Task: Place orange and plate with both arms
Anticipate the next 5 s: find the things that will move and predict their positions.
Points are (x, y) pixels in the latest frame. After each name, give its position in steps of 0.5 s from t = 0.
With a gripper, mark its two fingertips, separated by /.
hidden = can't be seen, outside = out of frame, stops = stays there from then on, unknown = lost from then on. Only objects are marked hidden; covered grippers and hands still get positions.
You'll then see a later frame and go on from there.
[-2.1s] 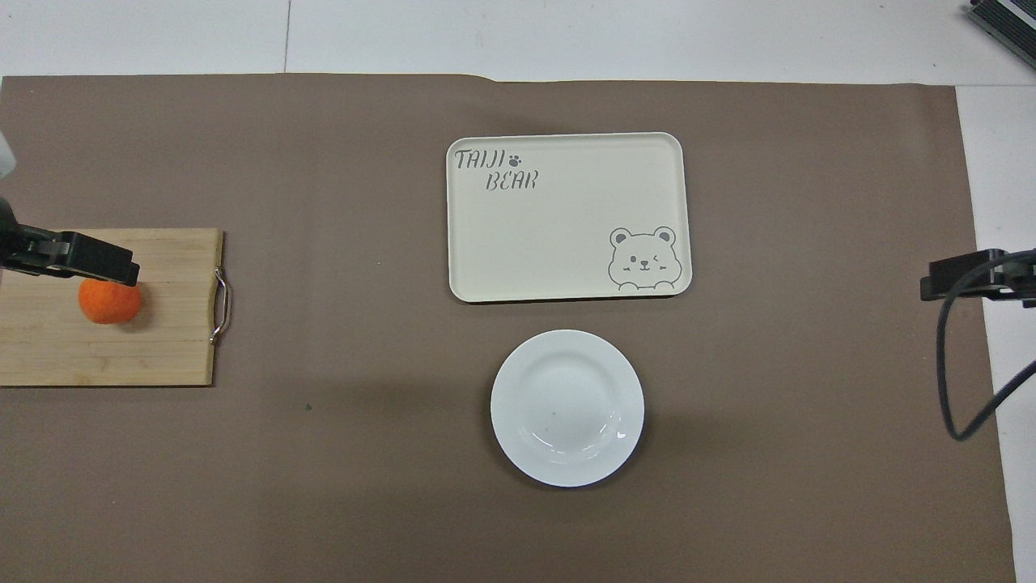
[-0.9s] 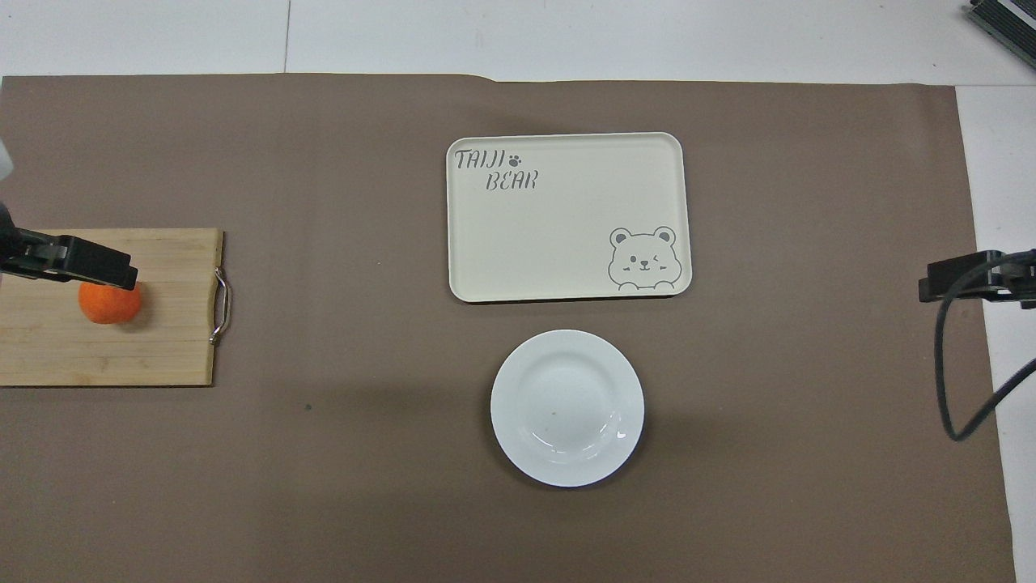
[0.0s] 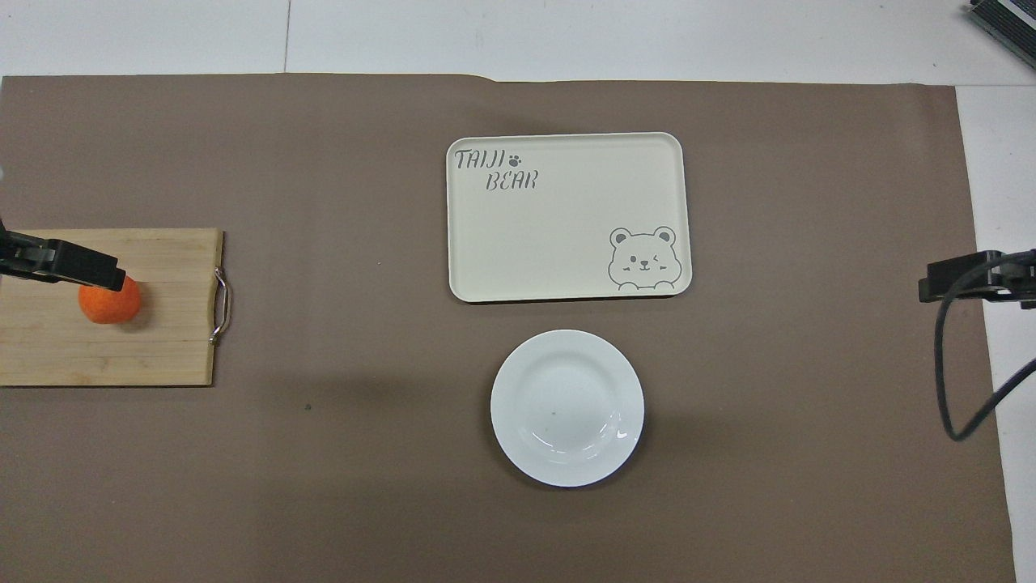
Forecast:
orange: (110, 298) (110, 298) (110, 298) (110, 298) (110, 298) (107, 298) (101, 290) (97, 274) (141, 260) (257, 274) (397, 317)
robot's left gripper: (107, 278)/(19, 267) (63, 275)/outside (36, 274)/outside (70, 272)/(2, 259) (99, 279)/(36, 268) (117, 292)/(58, 282) (127, 303)/(83, 295) (106, 281)/(58, 273) (160, 271)/(111, 258) (285, 272)/(234, 267) (421, 319)/(370, 320)
robot's right gripper: (1023, 298)/(928, 291) (1023, 298)/(928, 291) (1023, 298)/(928, 291) (1023, 299)/(928, 291) (1022, 299)/(927, 291) (1022, 299)/(927, 291) (1023, 299)/(928, 291) (1022, 300)/(927, 292) (1008, 302)/(917, 298) (947, 331)/(870, 329) (907, 374)/(839, 383)

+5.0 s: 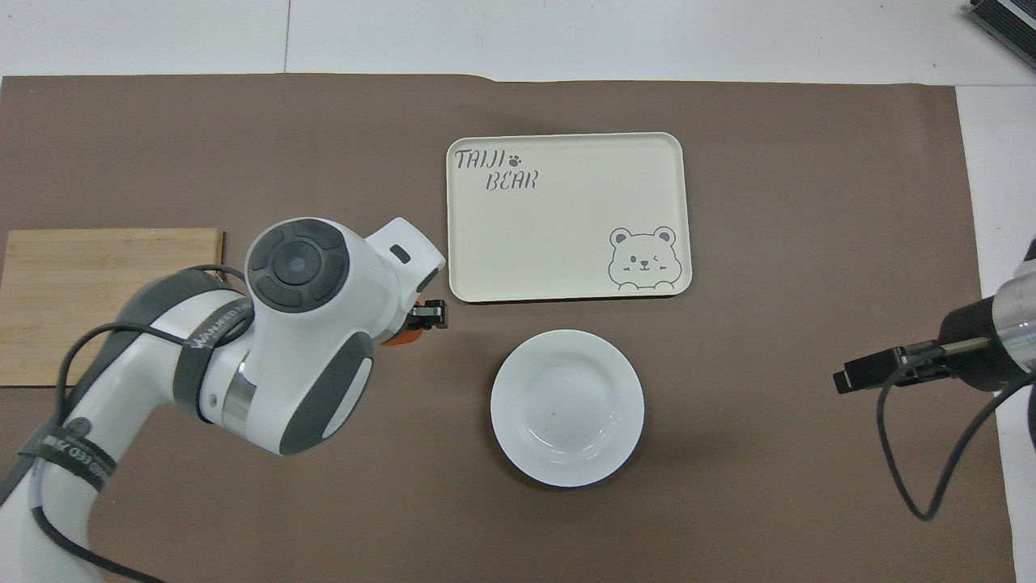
orange: (397, 317) hidden (552, 418) (563, 426) (563, 426) (563, 426) (563, 426) (560, 427) (554, 427) (549, 422) (542, 400)
robot's left gripper: (420, 319)/(369, 320) (522, 377)/(473, 380) (581, 423)/(536, 427) (594, 410)/(534, 419) (514, 331)/(450, 345) (378, 257)/(312, 268) (224, 255)/(150, 253) (138, 264)/(56, 257) (77, 286)/outside stops
robot's right gripper: (907, 374)/(840, 383) (845, 409)/(789, 420) (817, 421)/(765, 431) (790, 423)/(740, 427) (733, 417)/(687, 418) (678, 421)/(636, 416) (658, 421)/(617, 414) (642, 417)/(604, 410) (623, 416)/(609, 414) (613, 413)/(611, 413) (624, 404)/(622, 404)

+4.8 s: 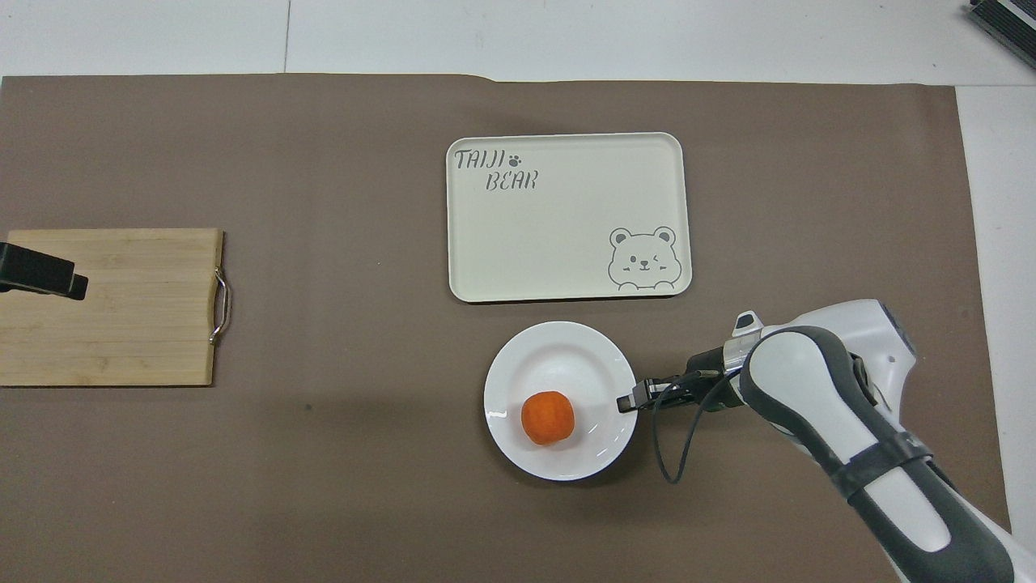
orange: (547, 418) (531, 358) (514, 352) (526, 300) (518, 275) (526, 267) (529, 225) (532, 207) (535, 206) (552, 213) (575, 220)
white round plate: (560, 400) (555, 387) (551, 350) (558, 279) (554, 257) (552, 244) (555, 206) (558, 189) (562, 191) stops
robot's right gripper: (621, 406)/(619, 406) (618, 395)/(616, 394) (613, 361)/(611, 360) (623, 290)/(622, 290) (618, 271)/(616, 271) (614, 259)/(612, 258) (615, 214)/(614, 213) (614, 209)/(613, 208) (618, 210)/(616, 209) (649, 218)/(626, 212) (717, 192)/(670, 195)

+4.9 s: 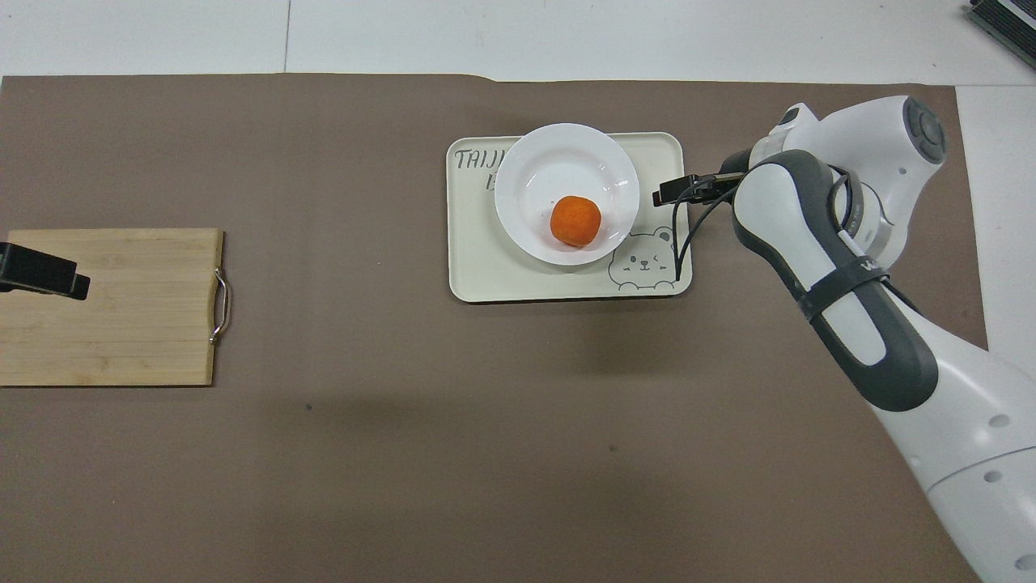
robot's right gripper: (704, 198)/(659, 199) (788, 170)/(728, 177) (881, 188)/(811, 188) (963, 221)/(883, 217) (1034, 262)/(942, 256) outside/(947, 285) stops

